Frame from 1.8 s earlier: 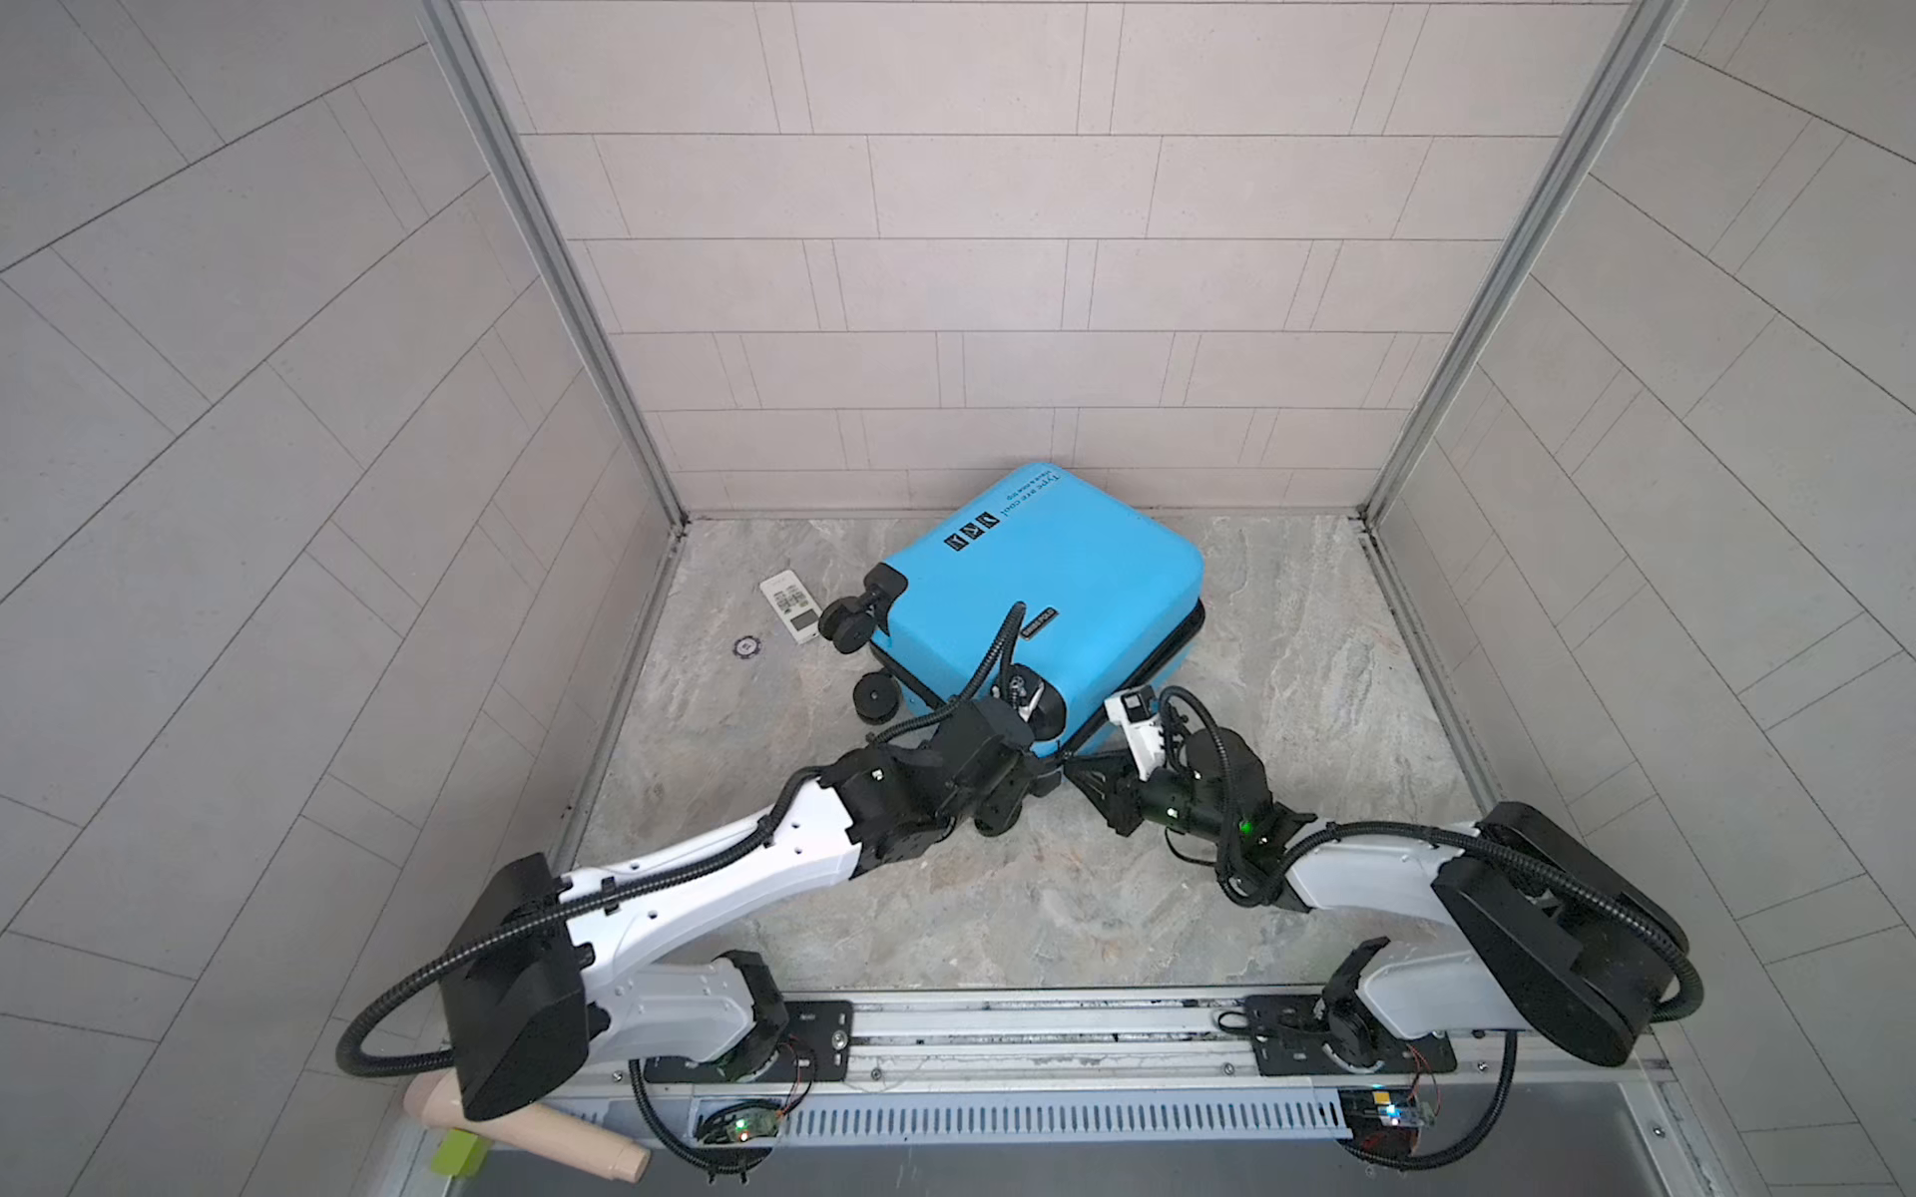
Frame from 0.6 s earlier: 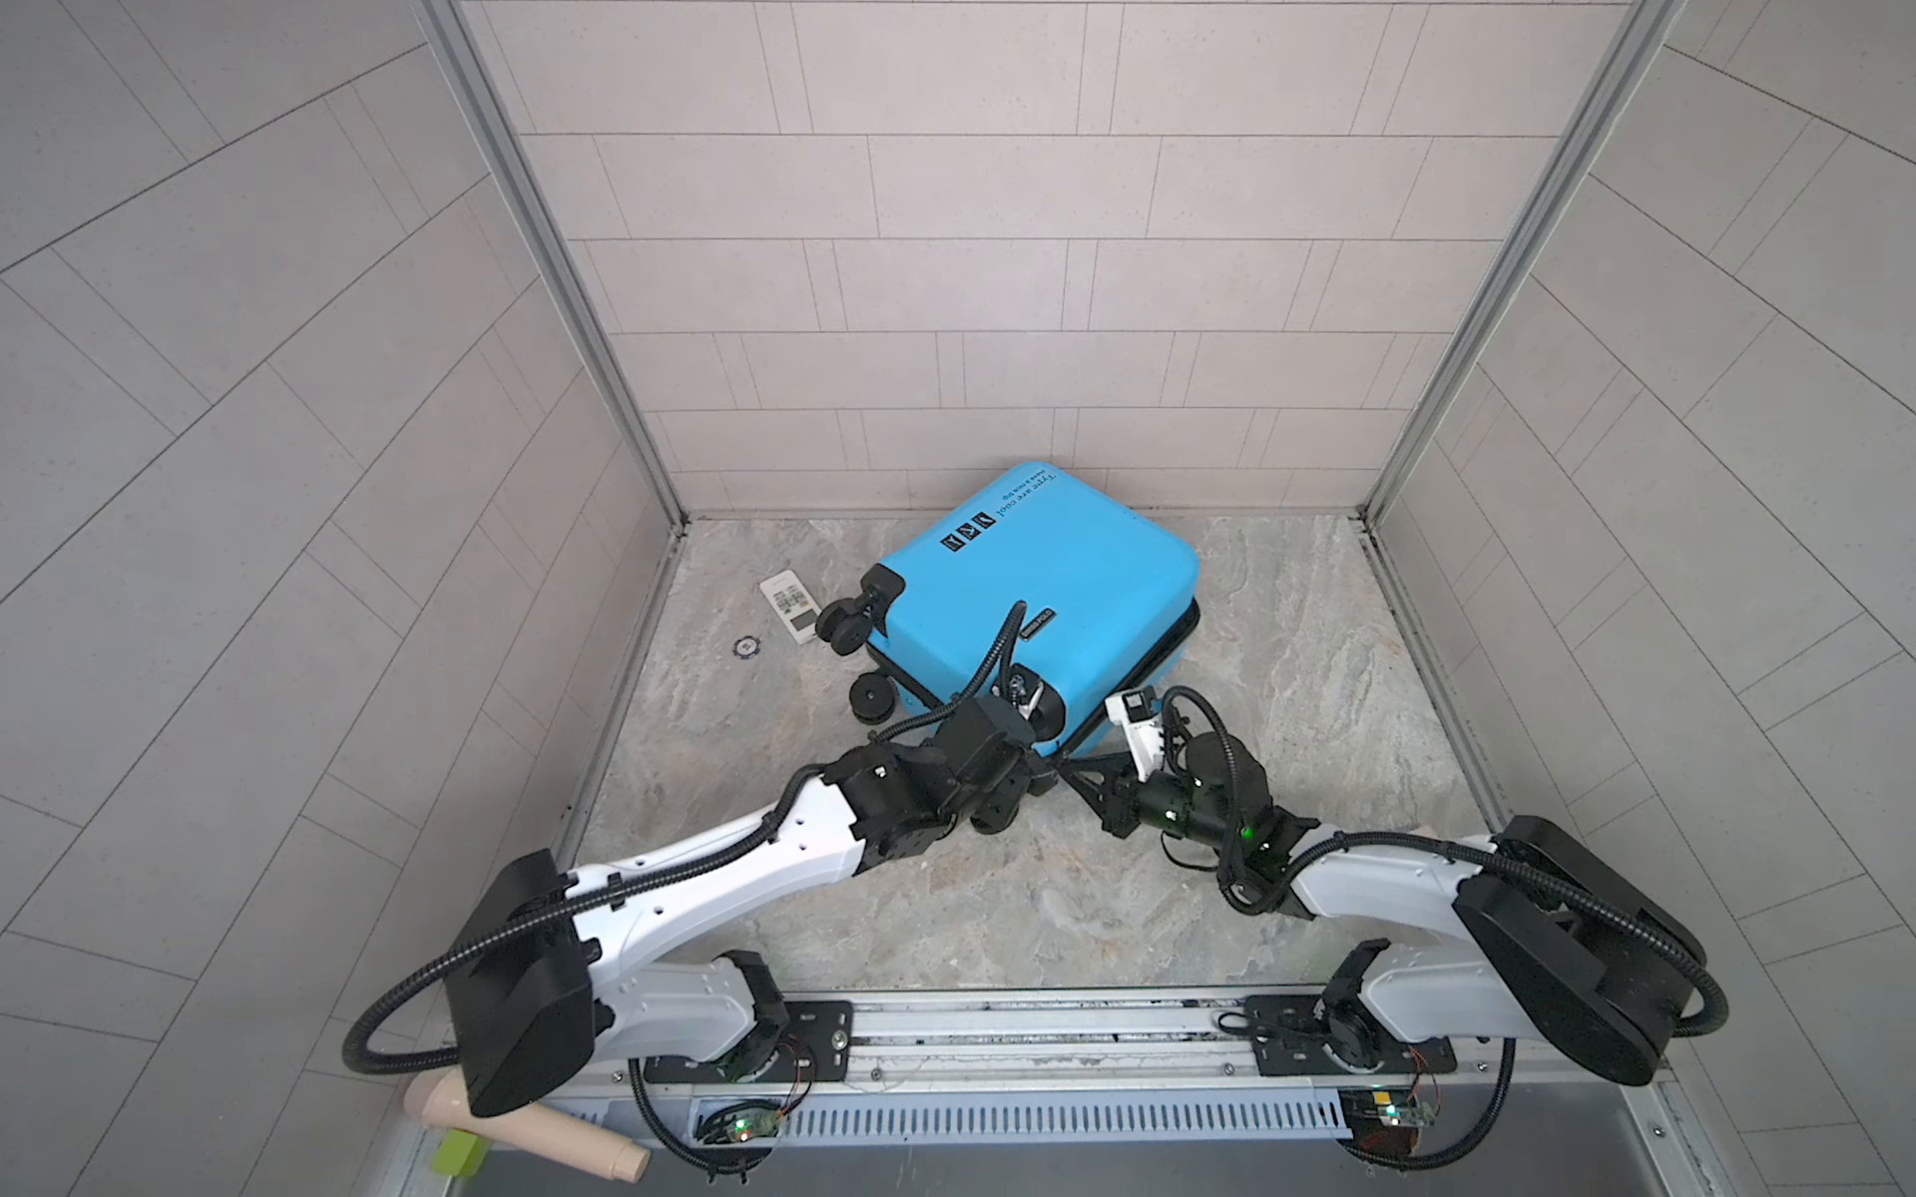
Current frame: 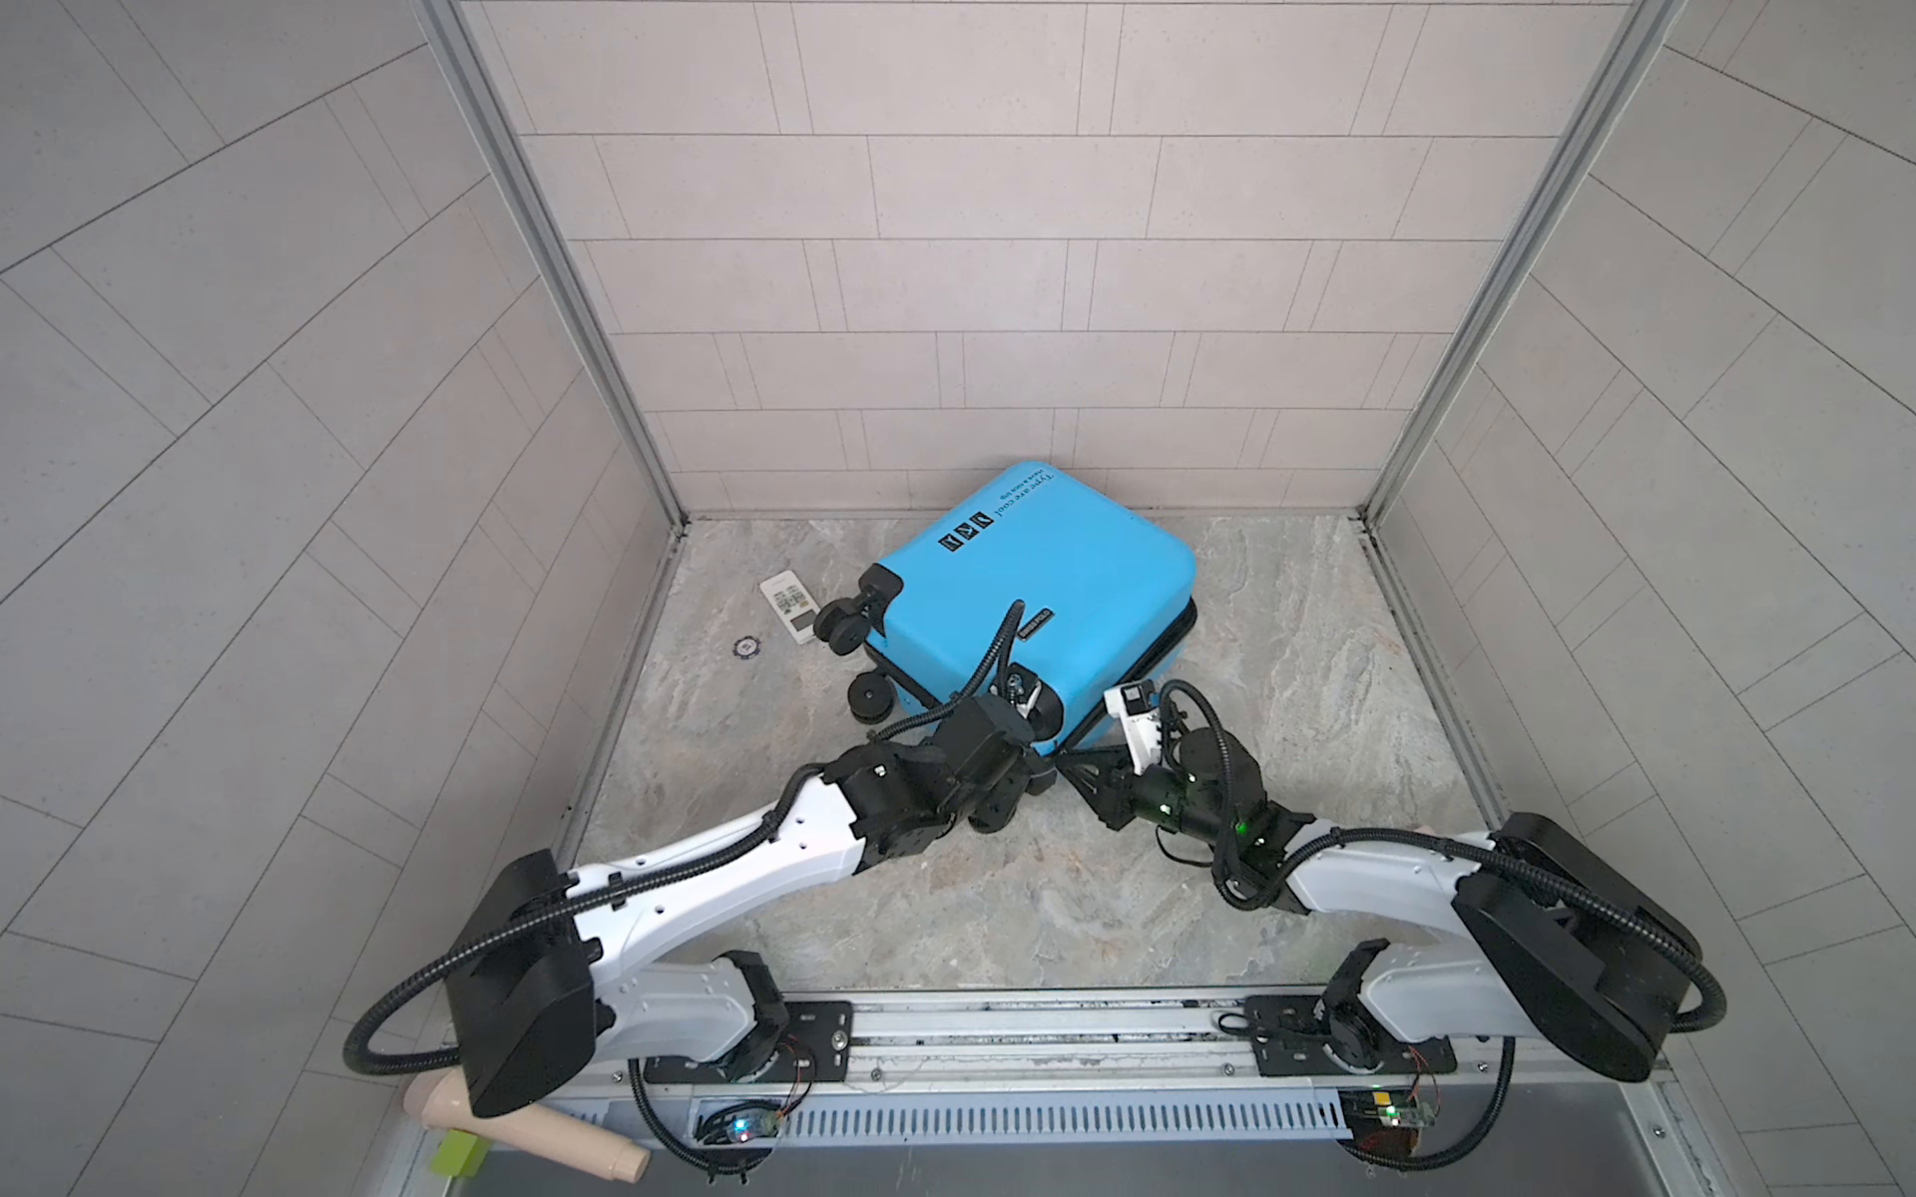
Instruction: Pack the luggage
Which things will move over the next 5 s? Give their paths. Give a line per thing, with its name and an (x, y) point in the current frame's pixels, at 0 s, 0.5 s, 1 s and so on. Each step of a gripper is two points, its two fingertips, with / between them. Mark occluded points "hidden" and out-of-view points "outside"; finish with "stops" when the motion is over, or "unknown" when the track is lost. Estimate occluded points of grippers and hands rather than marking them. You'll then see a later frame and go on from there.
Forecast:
blue hard-shell suitcase: (1027, 607) (1020, 605) (1006, 601) (1004, 601) (994, 601) stops

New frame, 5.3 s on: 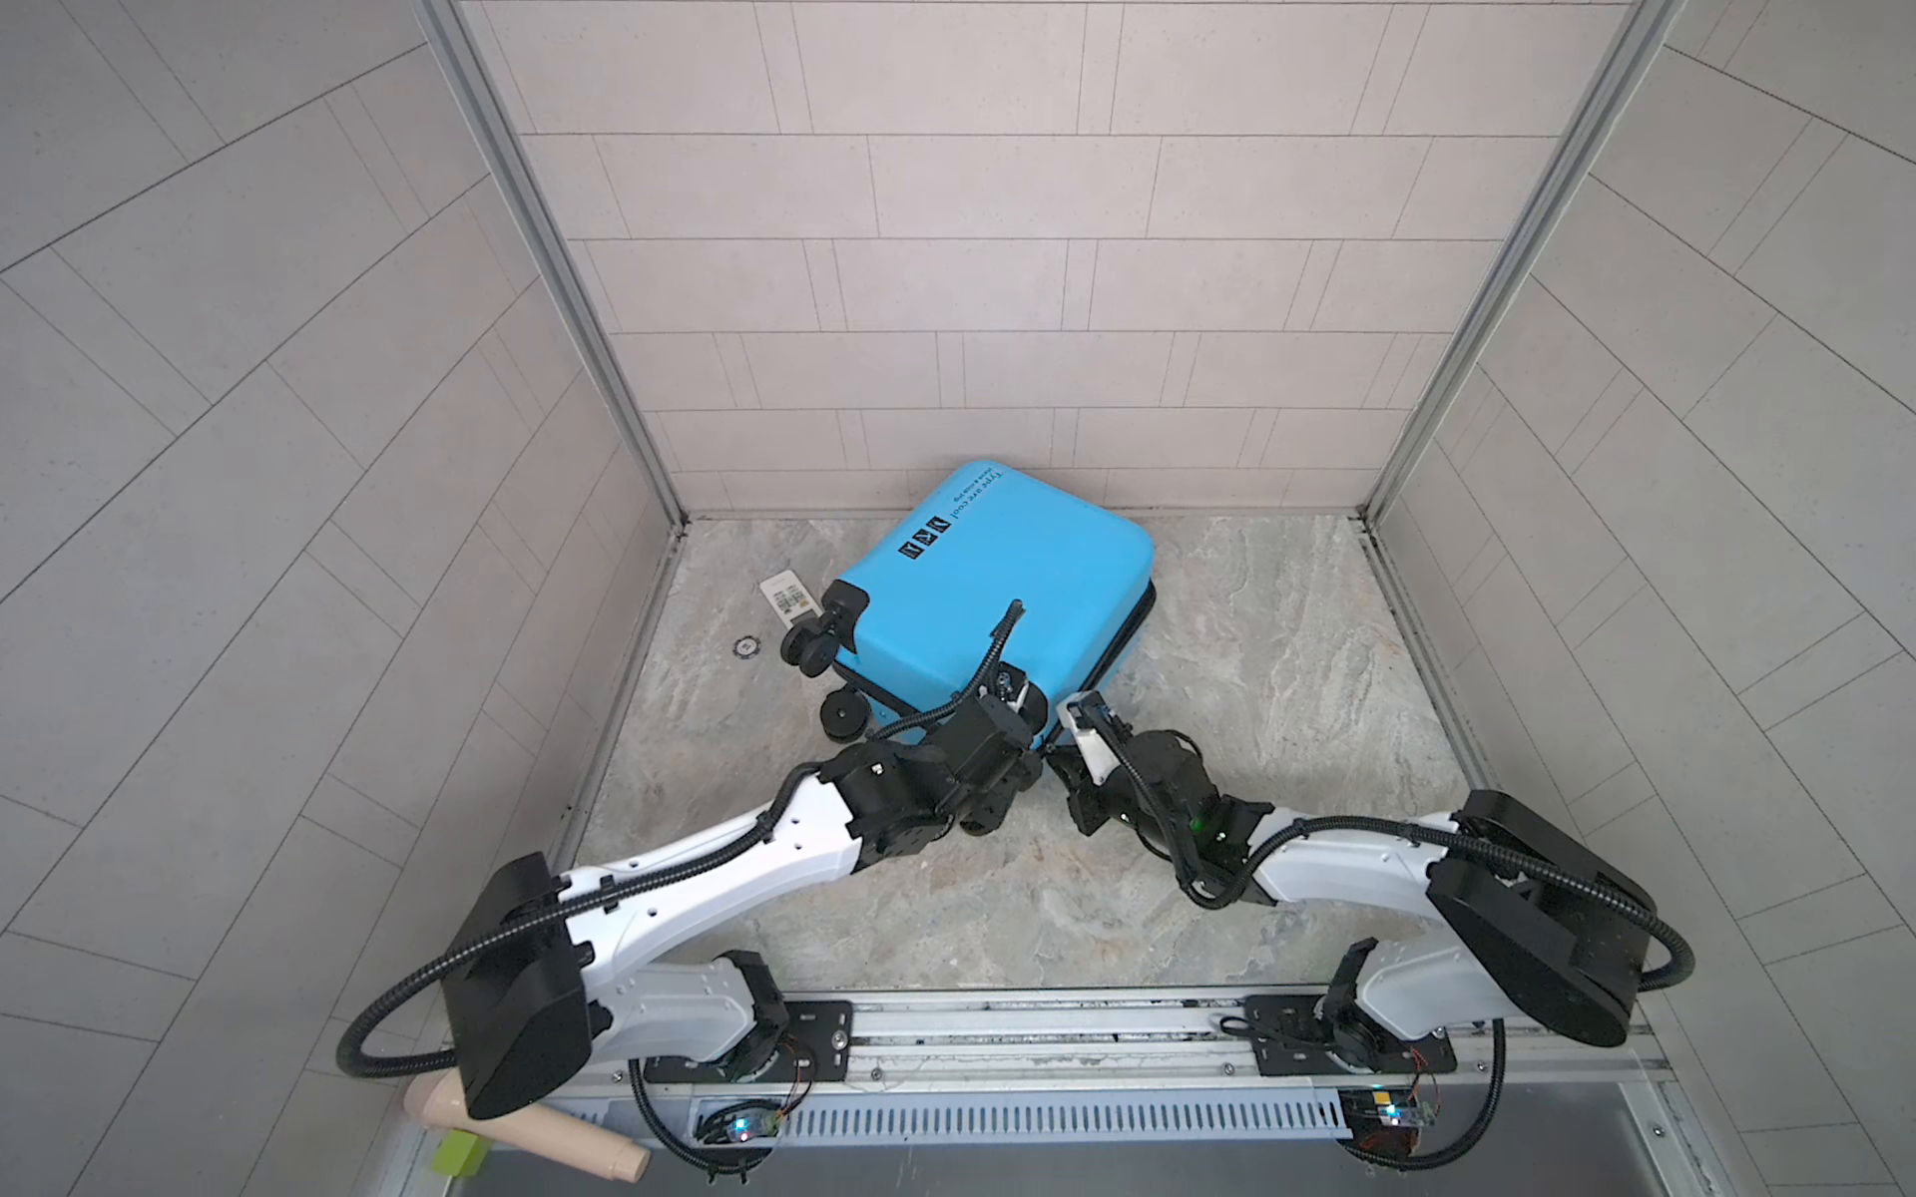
blue hard-shell suitcase: (988, 604) (988, 604) (988, 609) (990, 618) (989, 627) (986, 634) (1005, 655) (1023, 666) (1023, 659) (1000, 646) (988, 643)
left gripper: (1003, 715)/(1036, 739) (1003, 715)/(1036, 739) (1005, 720)/(1038, 744) (1012, 733)/(1045, 757) (1009, 749)/(1042, 774) (998, 765)/(1031, 792) (981, 790)/(1016, 821) stops
right gripper: (1042, 751)/(1048, 763) (1039, 751)/(1045, 763) (1070, 725)/(1076, 737) (1130, 644)/(1132, 656) (1155, 612)/(1155, 624) (1153, 619)/(1153, 631) (1180, 658)/(1181, 670) (1205, 684)/(1206, 696) (1204, 669)/(1206, 681) (1177, 631)/(1177, 643) (1165, 619)/(1165, 631)

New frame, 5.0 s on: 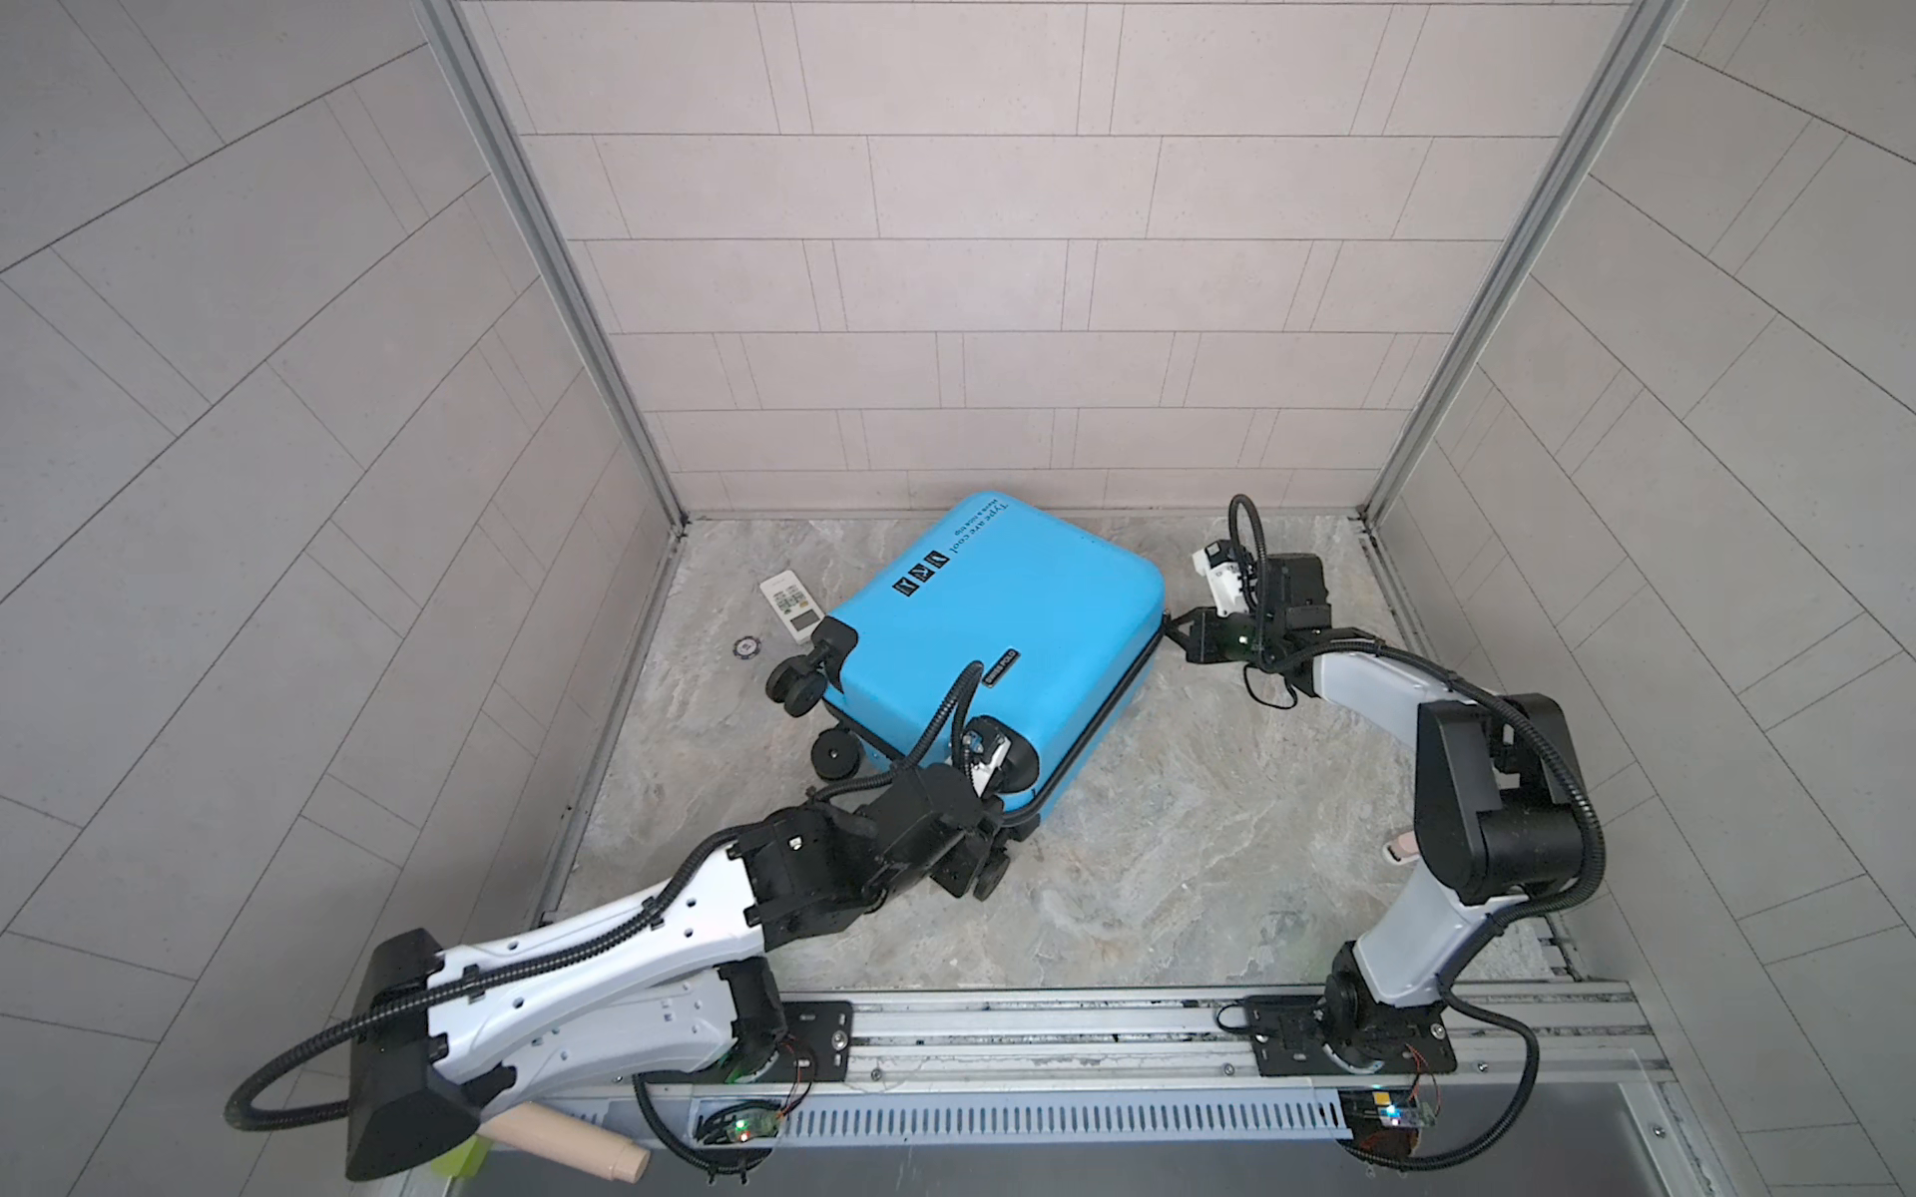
blue hard-shell suitcase: (988, 643) (1033, 670) (1063, 691) (1051, 694) (1051, 694) (1052, 689) (1062, 674) (1084, 652) stops
left gripper: (985, 781)/(1018, 814) (1030, 820)/(1057, 853) (1015, 838)/(1042, 874) (931, 808)/(958, 832) (904, 724)/(925, 751) (936, 656)/(959, 692) (960, 575)/(981, 612) (1009, 518)/(1024, 557) (997, 563)/(997, 619) (985, 742)/(991, 781) (967, 715)/(979, 745)
right gripper: (1165, 619)/(1165, 631) (1281, 575)/(1278, 590) (1275, 584)/(1272, 598) (1251, 616)/(1251, 631) (1242, 658)/(1242, 682) (1237, 673)/(1235, 701) (1229, 717)/(1223, 743) (1218, 775)/(1212, 796) (1275, 691)/(1275, 712) (1257, 524)/(1275, 557) (1203, 500)/(1225, 533)

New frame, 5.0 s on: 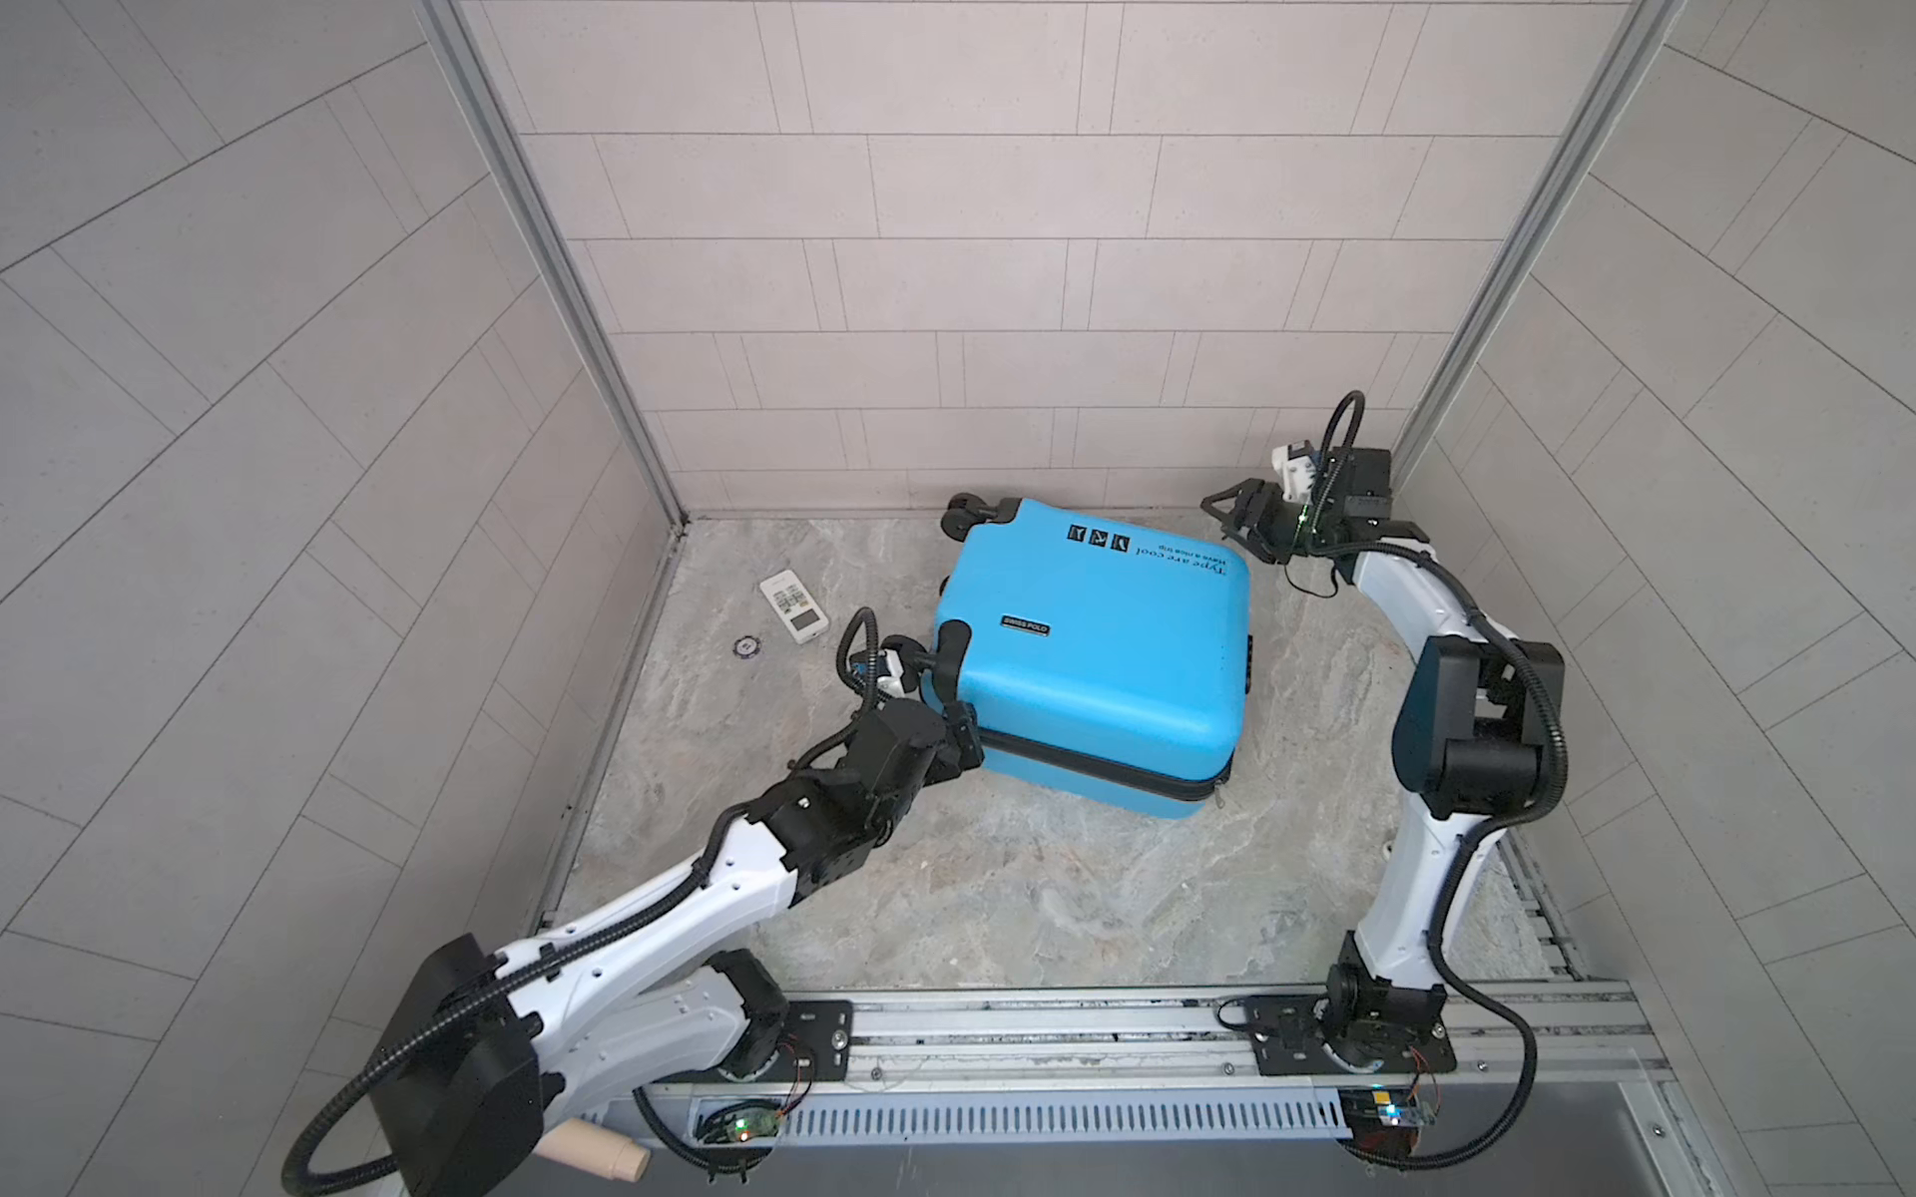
blue hard-shell suitcase: (1084, 652) (1069, 640) (1049, 622) (1072, 607) stops
left gripper: (967, 715)/(979, 745) (946, 697)/(961, 724) (944, 667)/(959, 694) (965, 648)/(977, 675) (959, 662)/(967, 698) (968, 698)/(978, 731) (1000, 733)/(1016, 752) (1024, 748)/(1042, 754) (1034, 758)/(1052, 764) (1037, 758)/(1054, 764) (1027, 749)/(1043, 752)
right gripper: (1203, 500)/(1225, 533) (1197, 533)/(1230, 572) (1184, 598)/(1210, 635) (1174, 684)/(1184, 711) (1185, 661)/(1202, 695) (1202, 623)/(1229, 663) (1216, 625)/(1241, 660) (1225, 631)/(1248, 661) (1227, 662)/(1248, 689) stops

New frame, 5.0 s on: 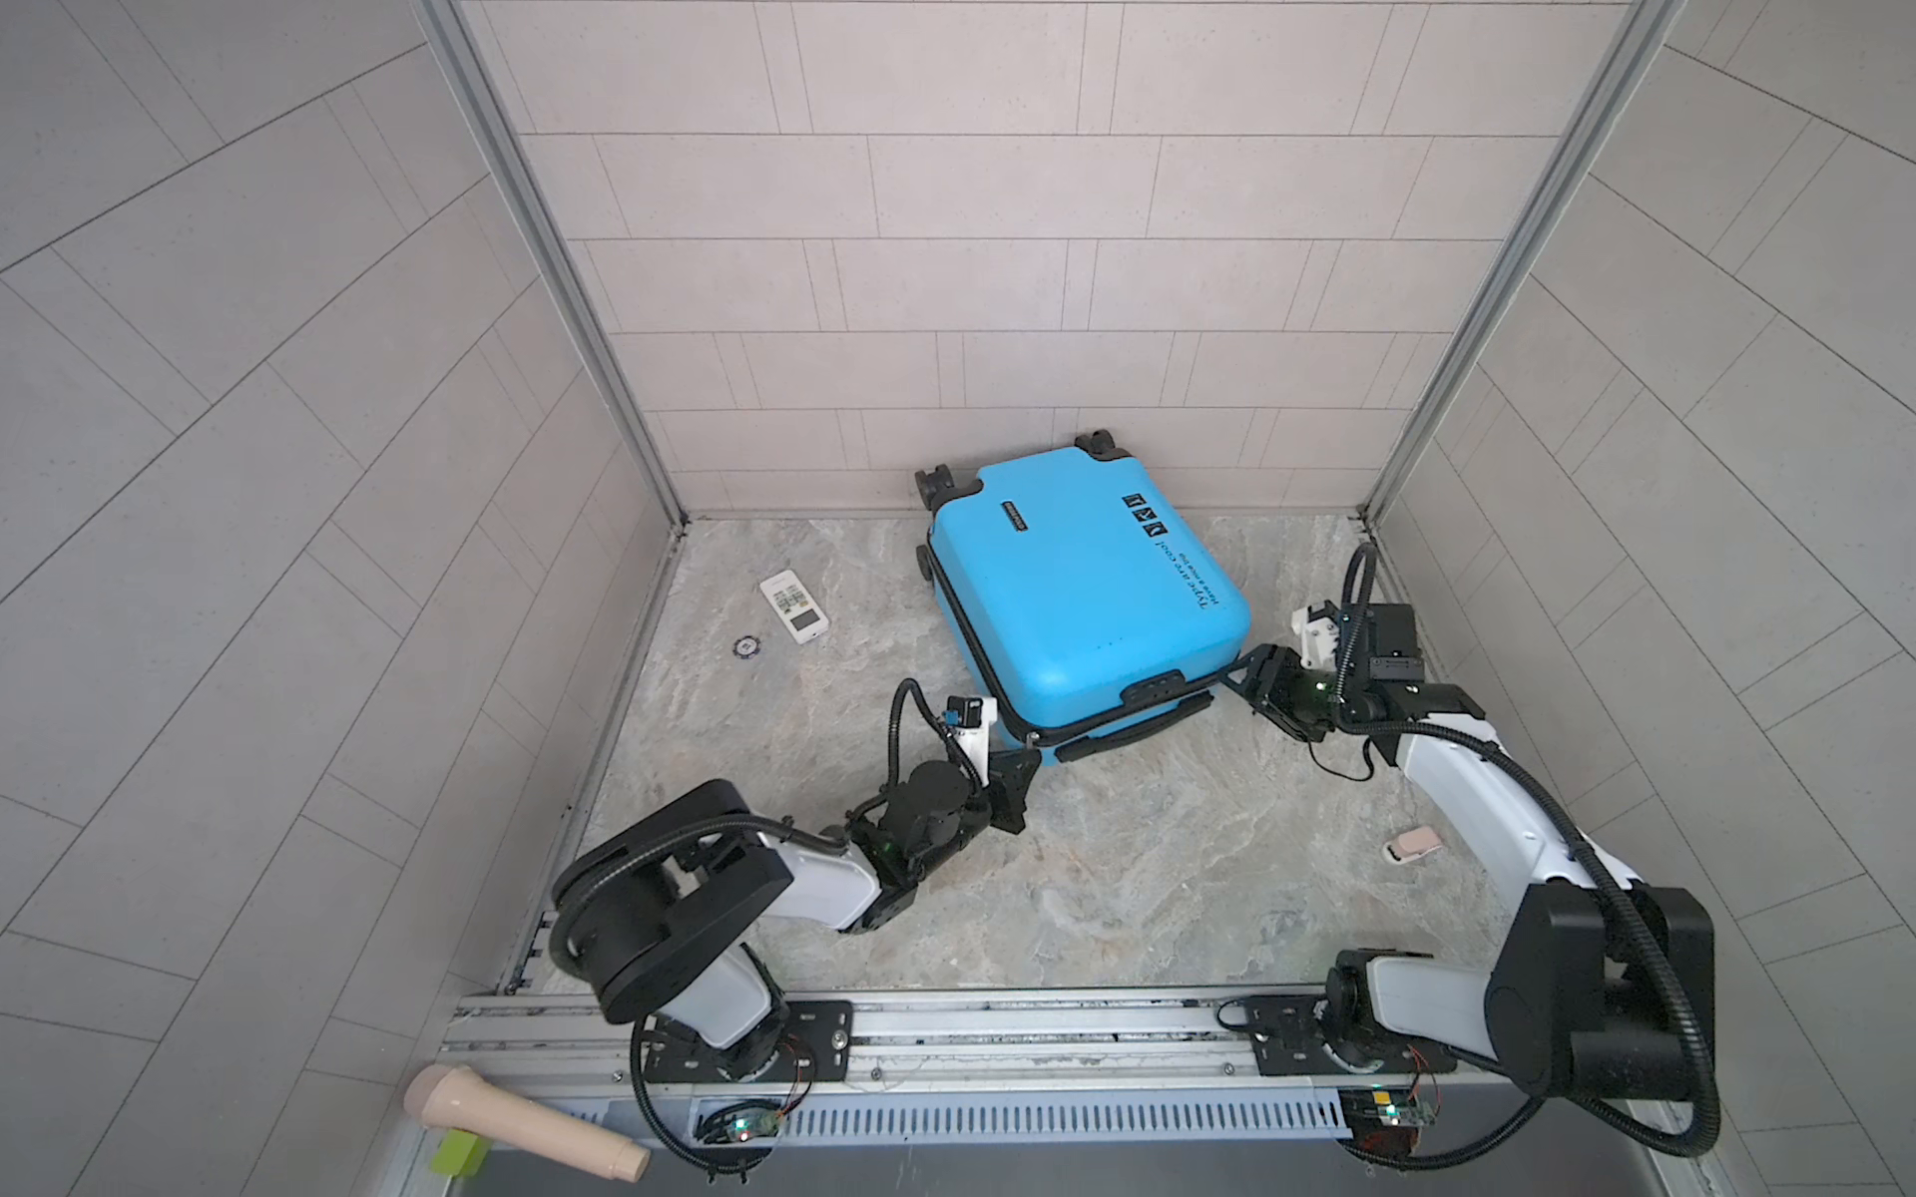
blue hard-shell suitcase: (1081, 598) (1064, 597) (1047, 602) (1039, 610) (1039, 618) stops
left gripper: (1027, 748)/(1042, 751) (981, 746)/(995, 754) (947, 756)/(962, 765) (931, 766)/(946, 775) (971, 787)/(986, 796) stops
right gripper: (1225, 667)/(1245, 694) (1214, 652)/(1238, 683) (1188, 635)/(1216, 670) (1150, 622)/(1179, 655) (1155, 604)/(1177, 640) (1168, 630)/(1195, 666) (1176, 674)/(1204, 708) (1182, 720)/(1212, 752) (1191, 742)/(1218, 773) (1191, 739)/(1211, 772) (1154, 750)/(1171, 781)

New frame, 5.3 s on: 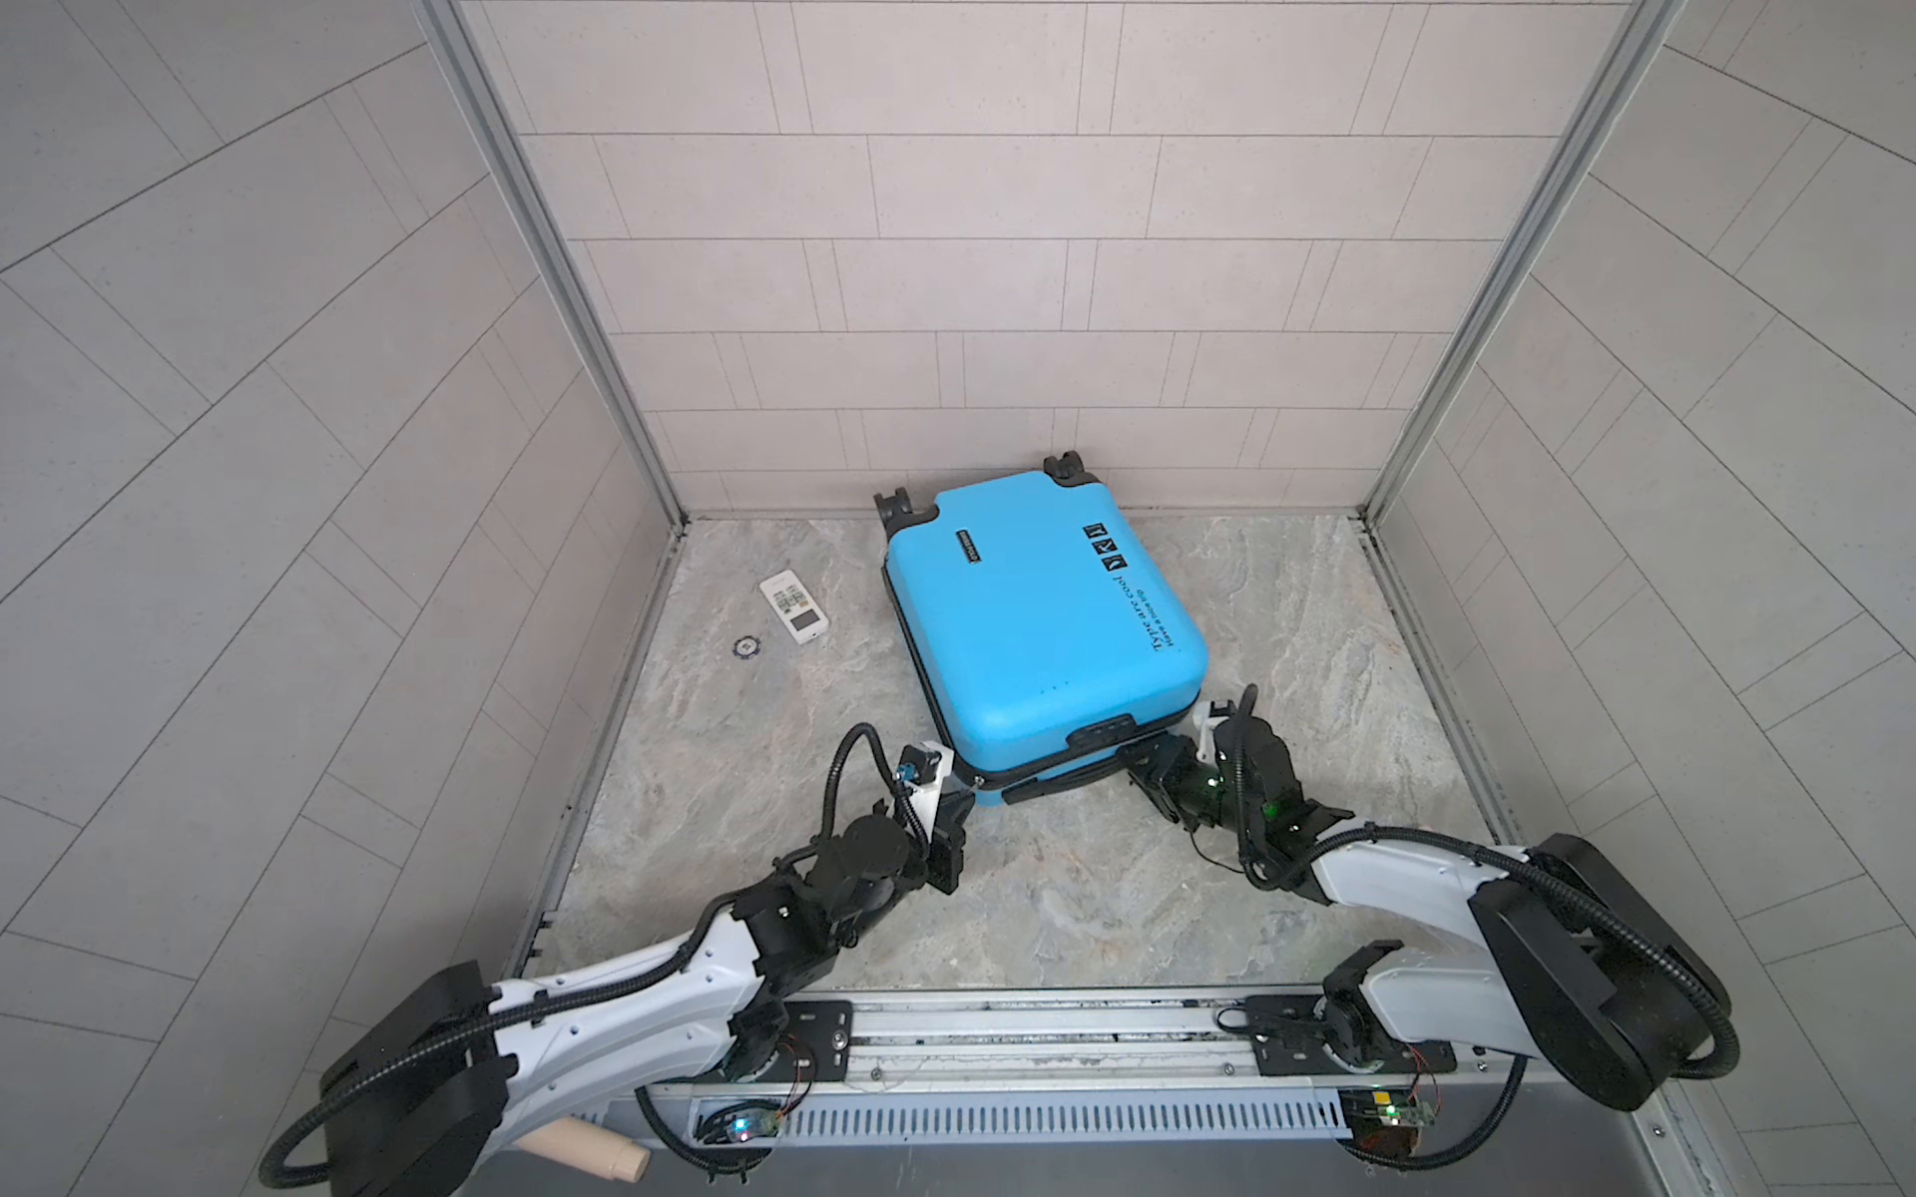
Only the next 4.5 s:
blue hard-shell suitcase: (1039, 628) (1035, 628) (1022, 628) (1005, 635) (988, 659) (982, 665) stops
left gripper: (958, 787)/(973, 793) (964, 789)/(979, 795) (986, 798)/(1001, 804) (1011, 812)/(1026, 818) (1034, 844)/(1049, 850) (1010, 849)/(1028, 855) (985, 843)/(1009, 849) (978, 835)/(1002, 841) (969, 836)/(1002, 841) (869, 791)/(930, 797)
right gripper: (1132, 757)/(1147, 787) (1123, 751)/(1139, 783) (1125, 741)/(1135, 768) (1123, 736)/(1129, 760) (1125, 746)/(1131, 770) (1119, 754)/(1125, 778) (1110, 757)/(1116, 781) stops

